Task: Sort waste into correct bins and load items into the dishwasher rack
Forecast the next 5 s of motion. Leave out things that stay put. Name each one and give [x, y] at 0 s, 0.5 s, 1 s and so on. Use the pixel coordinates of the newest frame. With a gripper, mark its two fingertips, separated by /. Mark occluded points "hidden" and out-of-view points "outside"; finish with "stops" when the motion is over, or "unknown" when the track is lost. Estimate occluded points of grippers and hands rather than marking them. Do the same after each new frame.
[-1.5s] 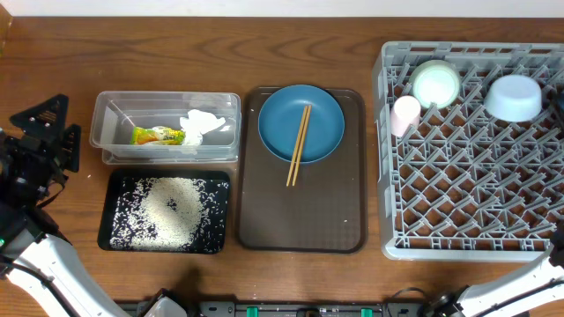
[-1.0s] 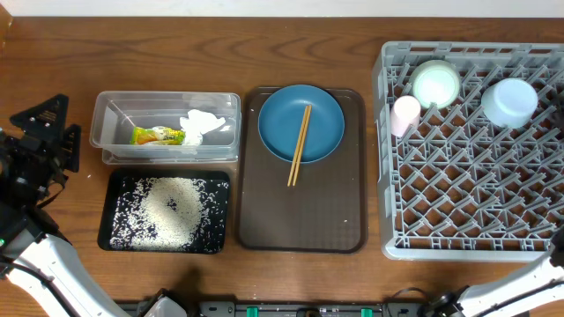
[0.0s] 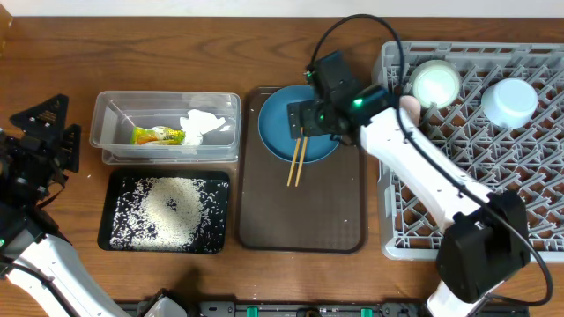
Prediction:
wooden chopstick: [304, 146] [304, 146] [304, 146] [304, 146] [307, 147] [310, 147] [344, 145] [388, 154] [402, 163] [401, 173] [402, 188]
robot's right gripper: [293, 121]/[334, 116] [316, 121]/[320, 122] [308, 134]/[312, 135] [303, 138]/[307, 139] [303, 144]/[308, 145] [309, 148]/[309, 148] [336, 129]/[336, 129] [397, 165]/[397, 165] [403, 174]/[403, 174] [402, 172]/[405, 172] [396, 173]/[412, 171]

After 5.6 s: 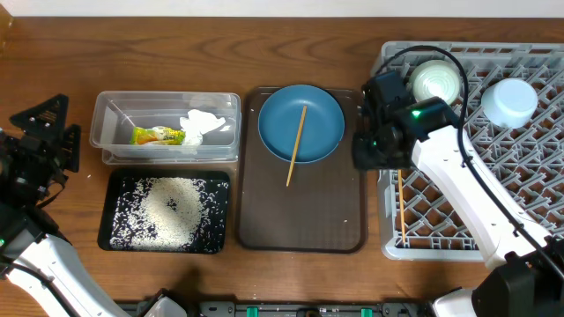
blue plate: [301, 124] [301, 124] [301, 124] [304, 130] [307, 135] [315, 145] [320, 152] stops
wooden chopstick: [297, 146] [297, 146] [297, 146] [301, 152] [304, 158] [313, 169] [318, 178] [317, 178] [318, 178] [326, 174] [391, 177]
robot's right gripper: [355, 160]/[371, 159] [315, 132]/[329, 135] [301, 130]/[315, 136] [297, 130]/[310, 135] [305, 145]/[318, 150] [321, 169]/[338, 173] [324, 165]/[344, 169] [314, 159]/[330, 162] [317, 171]/[323, 172] [326, 167]/[326, 167] [390, 176]/[390, 176]

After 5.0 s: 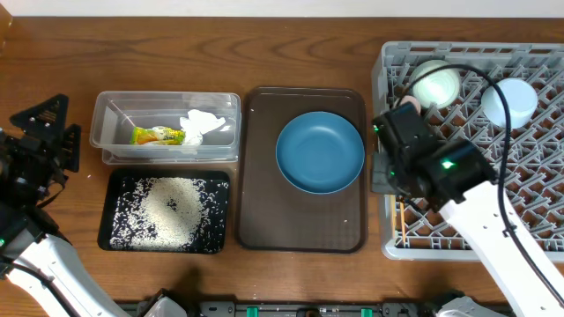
wooden chopstick: [391, 177] [410, 186] [407, 182] [405, 184] [405, 215] stops
robot's right gripper: [390, 176]/[390, 176] [407, 179]/[407, 179] [406, 181]/[406, 181] [402, 182]/[412, 181] [398, 183]/[410, 182] [388, 188]/[399, 188] [382, 192]/[391, 191] [310, 169]/[325, 165] [327, 171]/[343, 171] [350, 162]/[366, 164] [357, 155]/[370, 159]

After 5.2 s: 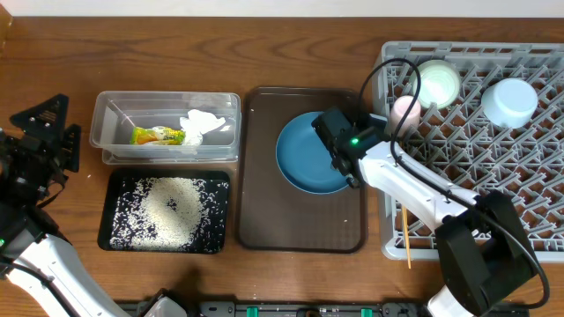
blue plate: [320, 152] [318, 152] [311, 150] [304, 149] [304, 149] [304, 150] [307, 147] [366, 134] [467, 122] hidden hidden
robot's right gripper: [358, 159]/[368, 162] [358, 164]/[364, 166] [346, 166]/[350, 167] [337, 169]/[348, 169] [336, 153]/[347, 154] [341, 154]/[347, 155] [343, 154]/[343, 154] [412, 116]/[412, 116] outside outside outside

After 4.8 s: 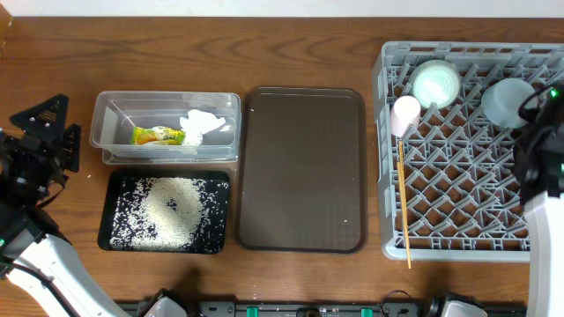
robot's right gripper: outside outside outside outside [519, 122]/[519, 122] [478, 121]/[515, 120] [476, 108]/[532, 117] [469, 119]/[523, 129] [469, 119]/[523, 129] [488, 126]/[552, 137] [487, 161]/[557, 169]

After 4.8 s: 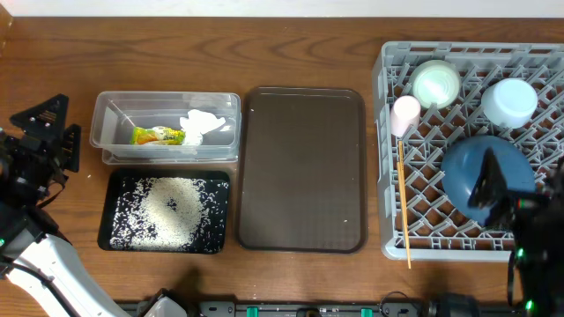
robot's left gripper: [76, 124]/[65, 97] [76, 124]/[65, 97] [76, 124]/[65, 97] [76, 124]/[65, 97] [76, 124]/[65, 97] [76, 124]/[65, 97] [76, 124]/[65, 97] [76, 124]/[65, 97] [92, 117]/[85, 92] [198, 123]/[207, 124] [217, 146]/[241, 181]
robot's right gripper: [486, 153]/[557, 160] [478, 165]/[538, 173] [458, 165]/[508, 170] [419, 175]/[469, 173] [415, 181]/[466, 179] stops

